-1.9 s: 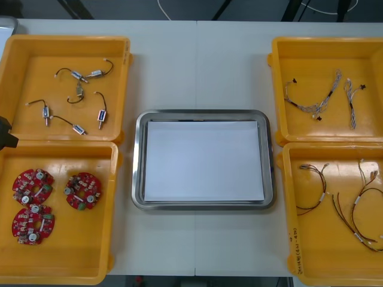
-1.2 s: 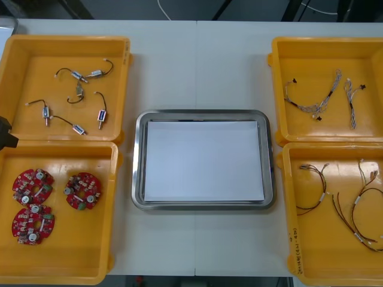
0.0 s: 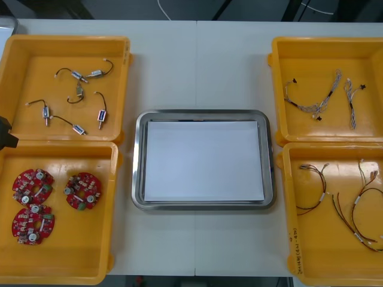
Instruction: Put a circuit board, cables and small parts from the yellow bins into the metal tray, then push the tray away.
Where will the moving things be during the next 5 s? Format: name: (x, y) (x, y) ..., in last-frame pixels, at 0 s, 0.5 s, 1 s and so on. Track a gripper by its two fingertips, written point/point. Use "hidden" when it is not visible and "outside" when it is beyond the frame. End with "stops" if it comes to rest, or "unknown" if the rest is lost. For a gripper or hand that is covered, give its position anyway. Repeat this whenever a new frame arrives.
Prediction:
robot's left gripper: (15, 144)/outside (15, 144)/outside (15, 144)/outside (15, 144)/outside (15, 144)/outside (16, 149)/outside (15, 152)/outside (18, 160)/outside (20, 172)/outside (30, 186)/(10, 185) (33, 195)/(13, 194)
robot's right gripper: outside outside outside outside outside outside outside outside outside (377, 199)/outside (365, 193)/outside

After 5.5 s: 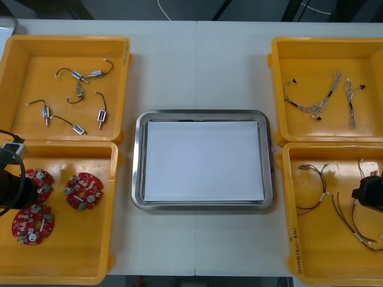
red round circuit board: (33, 187) (33, 187) (33, 187) (33, 187) (33, 187) (35, 187) (27, 181) (20, 176) (40, 149) (87, 138) (125, 146)
red and black cable harness: (362, 202) (362, 202) (362, 202) (362, 202) (362, 202) (362, 202) (368, 194) (374, 186) (380, 154) (381, 151) (367, 156)
robot's left gripper: (35, 198)/(14, 196) (34, 196)/(15, 195) (38, 198)/(19, 197) (38, 202)/(18, 201) (40, 201)/(21, 199) (36, 202)/(30, 201) (34, 202)/(28, 201) (15, 197)/(7, 196) (37, 166)/(31, 165) (82, 157)/(76, 153) (120, 156)/(114, 152)
robot's right gripper: (354, 195)/(374, 203) (352, 199)/(372, 206) (347, 199)/(367, 206) (346, 202)/(365, 210) (342, 201)/(360, 209) (351, 205)/(352, 205) (360, 211)/(360, 211) (367, 194)/(367, 194) outside outside (366, 168)/(366, 168)

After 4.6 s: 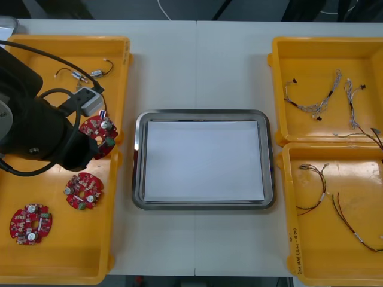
red round circuit board: (98, 138) (132, 148) (160, 160) (164, 170) (165, 174) stops
red and black cable harness: (381, 152) (364, 157) (351, 161) (354, 159) (351, 157) (354, 153) (348, 151) (304, 146) (262, 146) (244, 152) (240, 159)
robot's left gripper: (91, 156)/(85, 153) (130, 159)/(125, 156) (155, 178)/(149, 175) (159, 187)/(154, 184) (165, 190)/(156, 185) (172, 191)/(155, 183) (161, 176)/(142, 168) (139, 139)/(119, 134) (106, 107)/(85, 108) (73, 94)/(51, 97) (38, 93)/(14, 98)
robot's right gripper: outside (359, 169)/(360, 169) (349, 166)/(349, 165) (353, 164)/(354, 163) (351, 160)/(351, 159) (353, 157)/(353, 156) (347, 155)/(348, 154) (311, 149)/(311, 148) (264, 148)/(265, 147) (239, 154)/(239, 153) (243, 165)/(243, 164)

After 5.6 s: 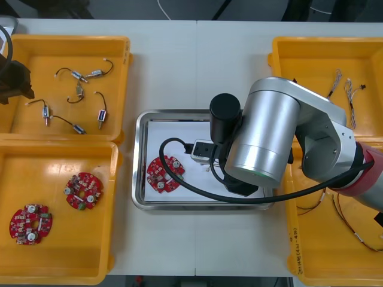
red and black cable harness: (236, 167) (231, 173) (230, 176) stops
small solenoid with black lead: (44, 111) (44, 111) (44, 111) (44, 111) (45, 111) (44, 110) (36, 105) (44, 100) (80, 99) (125, 112) (151, 130)
robot's left gripper: (32, 98)/(9, 103) (30, 96)/(10, 103) (43, 101)/(24, 106) (54, 112)/(36, 116) (59, 115)/(42, 118) (53, 116)/(48, 117) (41, 108)/(35, 110) (39, 103)/(31, 103) (80, 98)/(74, 97) (134, 112)/(128, 111) (157, 133)/(151, 131)
robot's right gripper: (239, 172)/(239, 171) (232, 181)/(232, 181) (228, 181)/(228, 181) (226, 192)/(232, 174) (230, 188)/(237, 170) (232, 168)/(241, 149) (240, 137)/(251, 121) (280, 111)/(297, 95) (319, 92)/(339, 82) (349, 90)/(372, 85) (366, 97)/outside

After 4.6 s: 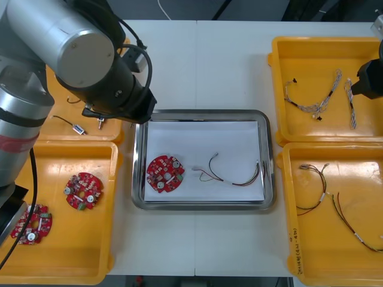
small solenoid with black lead: (135, 115) (152, 131) (158, 136) stops
robot's left gripper: (141, 118)/(134, 117) (160, 135)/(154, 133) (164, 141)/(158, 139) (165, 143)/(160, 141) (171, 144)/(154, 139) (159, 130)/(140, 127) (135, 115)/(115, 114) (103, 92)/(82, 95) (81, 86)/(60, 91) (77, 77)/(57, 83) (79, 66)/(60, 73)
robot's right gripper: (353, 92)/(376, 87) (367, 98)/outside (366, 96)/outside (368, 98)/outside (366, 94)/outside (358, 97)/(377, 97) (351, 106)/(369, 106) (351, 108)/(369, 108) (342, 109)/(359, 109) (339, 115)/(356, 115) (339, 115)/(356, 116)

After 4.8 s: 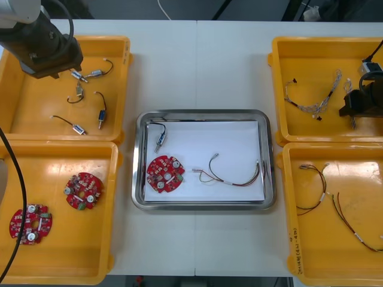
grey bundled cable: (351, 102) (355, 100) (359, 98) (366, 87) (379, 63) (365, 59) (333, 70) (297, 96) (262, 117) (237, 126) (231, 129)
small solenoid with black lead: (75, 75) (75, 75) (75, 75) (75, 75) (75, 75) (75, 75) (75, 75) (75, 76) (75, 75) (69, 73) (59, 72)
robot's left gripper: (78, 71)/(59, 77) (78, 60)/(60, 67) (78, 56)/(62, 64) (78, 60)/(62, 69) (83, 60)/(68, 68) (85, 68)/(70, 75) (84, 75)/(69, 82) (81, 77)/(74, 80) (81, 77)/(76, 79) (76, 75)/(71, 77) (61, 75)/(55, 77)
robot's right gripper: (339, 115)/(356, 116) (344, 115)/(352, 115) (350, 112)/(350, 112) (367, 103)/(367, 103) outside (378, 73)/(378, 73) (342, 79)/(343, 78) (307, 103)/(307, 103) (274, 124)/(274, 124) (251, 132)/(251, 132) (239, 131)/(239, 130)

